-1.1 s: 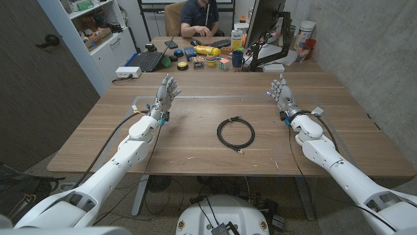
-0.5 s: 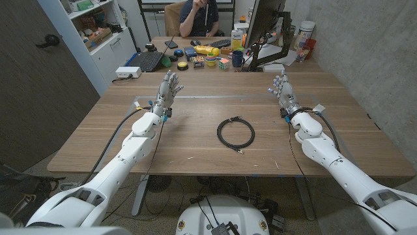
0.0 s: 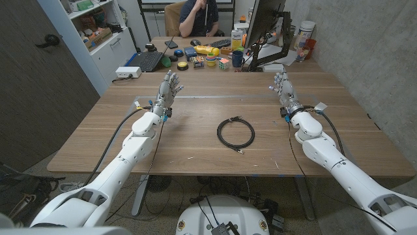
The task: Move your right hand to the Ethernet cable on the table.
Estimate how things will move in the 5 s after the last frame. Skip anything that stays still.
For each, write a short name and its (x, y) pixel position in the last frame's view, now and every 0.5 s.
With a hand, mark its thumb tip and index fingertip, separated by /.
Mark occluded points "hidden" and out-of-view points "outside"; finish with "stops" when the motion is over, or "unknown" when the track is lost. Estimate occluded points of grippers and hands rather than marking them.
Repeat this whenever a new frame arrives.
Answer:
right robot hand: (269, 87)/(282, 69) (273, 78)/(284, 61) (275, 72)/(281, 55) (264, 73)/(269, 54) (244, 77)/(251, 57) (229, 91)/(233, 70) (220, 103)/(220, 86) (216, 111)/(216, 98) (212, 119)/(211, 110) (214, 123)/(212, 115) (215, 126)/(212, 118)

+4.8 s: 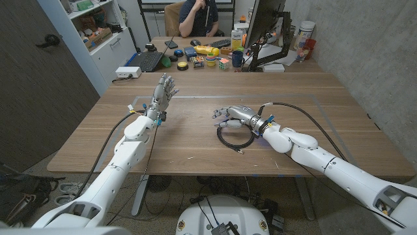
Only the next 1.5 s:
human hand: (203, 3)/(205, 2) (205, 7)/(208, 6) (208, 34)/(210, 37) (207, 35)/(209, 39)

